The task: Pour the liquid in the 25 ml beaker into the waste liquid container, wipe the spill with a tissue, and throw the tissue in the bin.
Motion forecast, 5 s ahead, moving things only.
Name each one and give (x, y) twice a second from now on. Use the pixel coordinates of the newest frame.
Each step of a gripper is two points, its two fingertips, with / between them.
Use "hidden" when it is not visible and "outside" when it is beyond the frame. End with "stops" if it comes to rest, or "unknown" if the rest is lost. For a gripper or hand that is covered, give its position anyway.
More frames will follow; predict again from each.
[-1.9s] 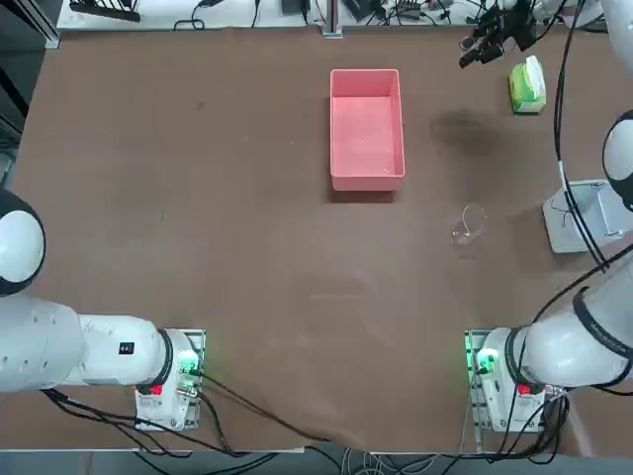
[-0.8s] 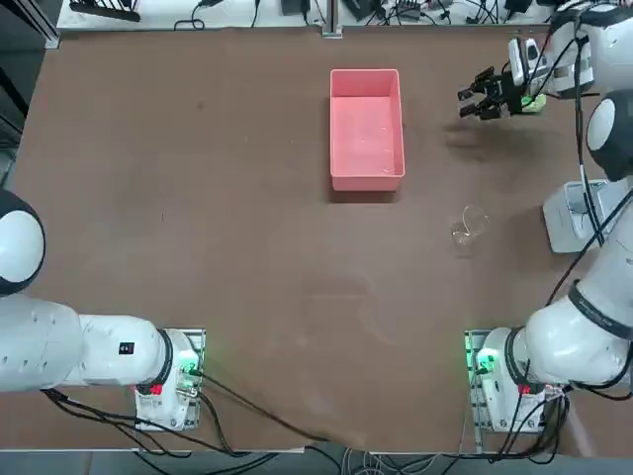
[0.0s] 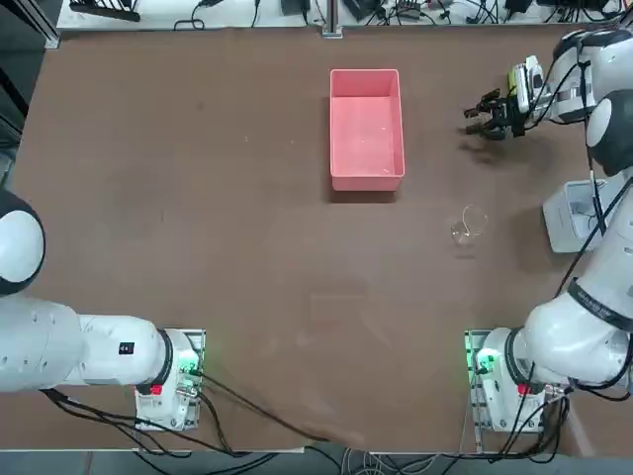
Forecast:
small glass beaker: (469, 121) (466, 130) (467, 131) stops
right gripper: (465, 113)/(467, 131) (461, 121)/(463, 139) (463, 120)/(464, 141) (464, 119)/(466, 144) (468, 118)/(469, 147) (485, 116)/(487, 145) (511, 102)/(514, 133) (535, 85)/(535, 112) (547, 74)/(547, 94) (544, 75)/(553, 83) (540, 75)/(560, 71)

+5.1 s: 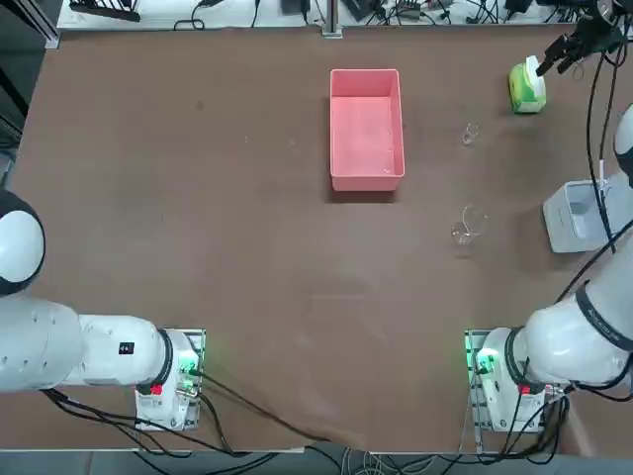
white tissue: (534, 75) (534, 75) (534, 75) (534, 75) (535, 75) (535, 75) (535, 75) (536, 75) (537, 73) (538, 68) (541, 61)
right gripper: (538, 74)/(560, 71) (534, 72)/(557, 69) (534, 81)/(556, 78) (536, 85)/(552, 83) (537, 85)/(545, 84) (537, 85)/(541, 85) (536, 84)/(540, 85) (537, 83)/(540, 84) (538, 78)/(541, 79) (540, 67)/(543, 68) (545, 51)/(548, 52)

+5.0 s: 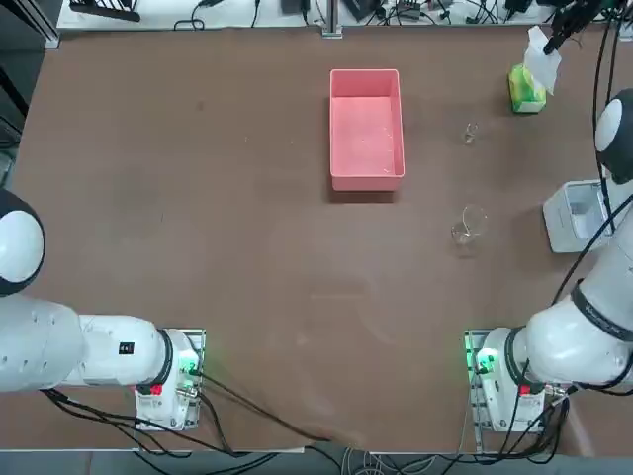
white tissue: (541, 61) (520, 47) (476, 47) (442, 54) (420, 60) (411, 69) (409, 84) (409, 92) (408, 106) (407, 114) (407, 117)
right gripper: (545, 51)/(548, 52) (519, 44)/(522, 45) (476, 40)/(479, 41) (443, 46)/(446, 47) (421, 51)/(424, 52) (413, 58)/(415, 60) (412, 71)/(414, 74) (410, 81)/(412, 84) (405, 98)/(408, 100) (405, 106)/(407, 108) (407, 111)/(408, 113)

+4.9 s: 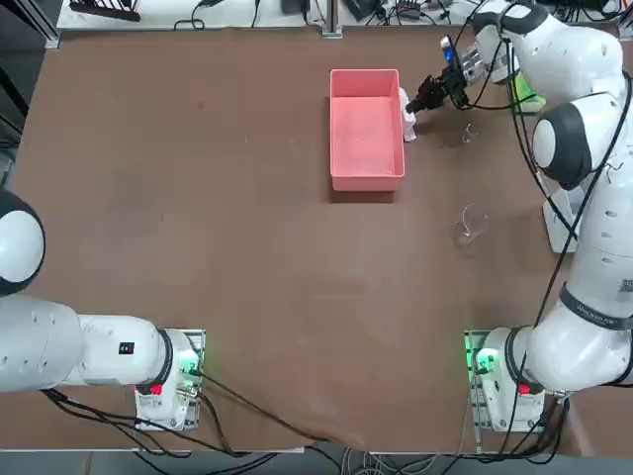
white tissue: (407, 116) (407, 119) (406, 120) (406, 121) (405, 122) (405, 122) (406, 122) (409, 120) (428, 112) (462, 98) (487, 99)
right gripper: (407, 109)/(408, 111) (407, 116)/(408, 118) (405, 118)/(407, 120) (404, 121)/(406, 123) (403, 123)/(405, 125) (403, 124)/(405, 126) (403, 124)/(405, 126) (410, 121)/(412, 123) (436, 109)/(439, 112) (466, 90)/(469, 93) (496, 87)/(499, 90)

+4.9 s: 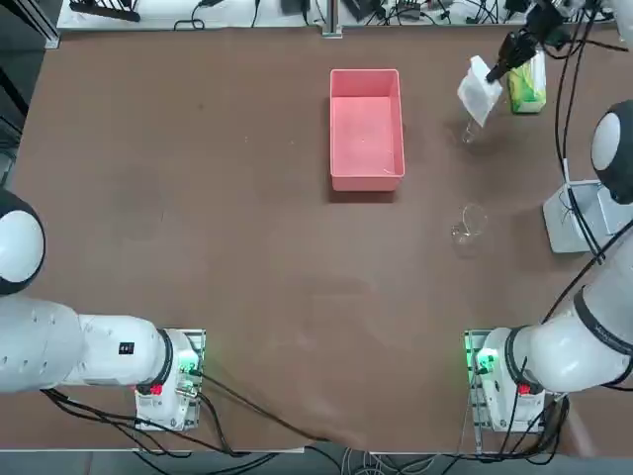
white tissue: (479, 91) (513, 125) (547, 158) (572, 185) (589, 203) (598, 209) (603, 211) (604, 212) (594, 217) (590, 221) (590, 222)
right gripper: (488, 78)/(491, 81) (522, 113)/(525, 115) (556, 147)/(559, 149) (582, 174)/(586, 176) (600, 192)/(604, 194) (609, 198)/(613, 200) (616, 199)/(620, 202) (620, 200)/(629, 202) (619, 192)/(631, 194) (619, 145)/(631, 147) outside

